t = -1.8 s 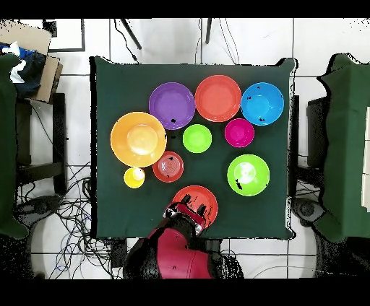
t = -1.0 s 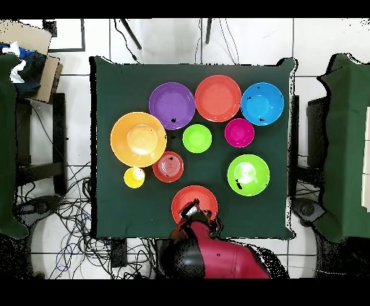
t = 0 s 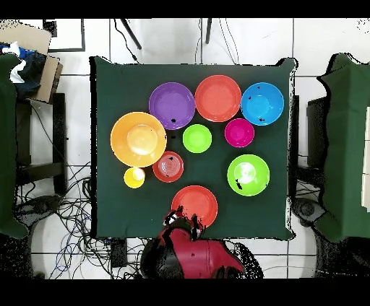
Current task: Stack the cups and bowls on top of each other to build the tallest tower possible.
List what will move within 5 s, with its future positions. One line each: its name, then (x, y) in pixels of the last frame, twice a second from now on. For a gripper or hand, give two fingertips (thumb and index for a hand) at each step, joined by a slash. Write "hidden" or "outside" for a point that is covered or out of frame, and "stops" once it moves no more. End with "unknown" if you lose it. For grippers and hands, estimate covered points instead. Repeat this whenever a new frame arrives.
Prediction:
gripper: (184, 206)/(194, 213) (187, 212)/(196, 218) (189, 215)/(198, 221) (193, 215)/(202, 221) (198, 218)/(207, 224) (202, 218)/(212, 224) (202, 214)/(212, 219) (202, 212)/(211, 218) (202, 210)/(211, 216) (205, 203)/(214, 209) (205, 201)/(214, 206)

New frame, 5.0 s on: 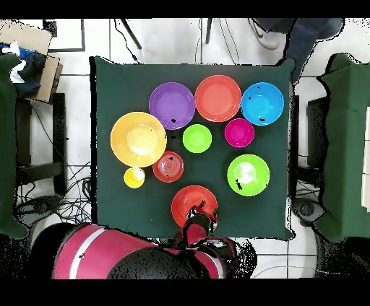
human hand: (290, 89)/(291, 95) (289, 93)/(290, 99) (305, 71)/(310, 75) outside outside outside outside outside outside outside outside
gripper: (205, 201)/(214, 206) (206, 201)/(215, 207) (208, 204)/(218, 209) (207, 203)/(217, 207) (203, 202)/(213, 207) (199, 207)/(209, 211) (202, 211)/(212, 215) (208, 209)/(218, 213) (225, 213)/(236, 218) (225, 215)/(236, 220) (218, 213)/(229, 218)

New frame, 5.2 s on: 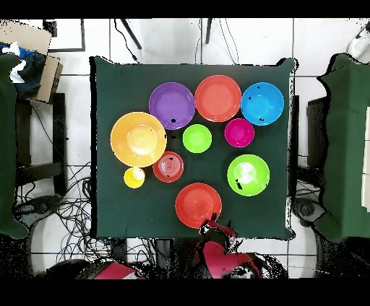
gripper: (217, 213)/(227, 218) (213, 211)/(223, 216) (211, 211)/(220, 216) (210, 213)/(220, 218) (209, 215)/(219, 220) (210, 213)/(219, 218) (211, 210)/(220, 215) stops

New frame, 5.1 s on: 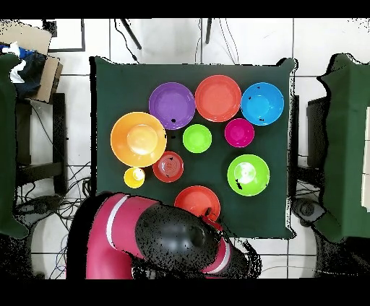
large red bowl: (197, 208) (197, 208) (197, 208) (197, 207) (198, 204) (199, 206) (200, 212) (200, 221) (199, 212) (201, 208) (212, 204)
gripper: (210, 208)/(219, 213) (210, 208)/(219, 213) (210, 207)/(219, 212) (213, 208)/(217, 210) (214, 207)/(217, 209) (214, 210)/(216, 211) (218, 223)/(218, 223) (219, 226)/(219, 226) (217, 219)/(217, 219) (224, 216)/(224, 216) (234, 212)/(234, 212)

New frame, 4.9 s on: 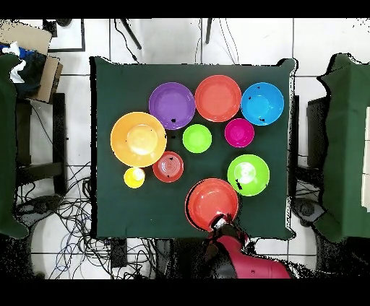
large red bowl: (212, 205) (212, 197) (199, 196) (188, 193) (190, 185) (197, 180) (201, 176) (204, 166) (204, 158) (199, 150) (195, 145)
gripper: (232, 214)/(232, 214) (232, 206)/(232, 206) (219, 203)/(219, 203) (210, 197)/(210, 197) (212, 189)/(212, 189) (220, 188)/(220, 188) (224, 184)/(224, 184) (226, 173)/(226, 173) (226, 165)/(226, 165) (220, 156)/(220, 156) (217, 150)/(217, 150)

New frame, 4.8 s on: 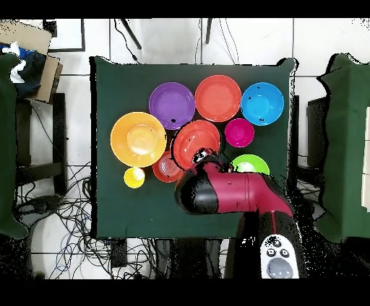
large red bowl: (195, 146) (193, 143) (194, 139) (196, 135) (199, 127) (199, 123) (196, 120) (192, 114) (194, 114) (198, 117) (200, 120)
gripper: (217, 152)/(217, 152) (215, 148)/(215, 148) (215, 145)/(215, 145) (219, 142)/(219, 142) (220, 132)/(220, 132) (220, 129)/(220, 129) (217, 126)/(217, 126) (210, 120)/(210, 120) (214, 120)/(214, 120) (218, 124)/(218, 124) (219, 127)/(219, 127)

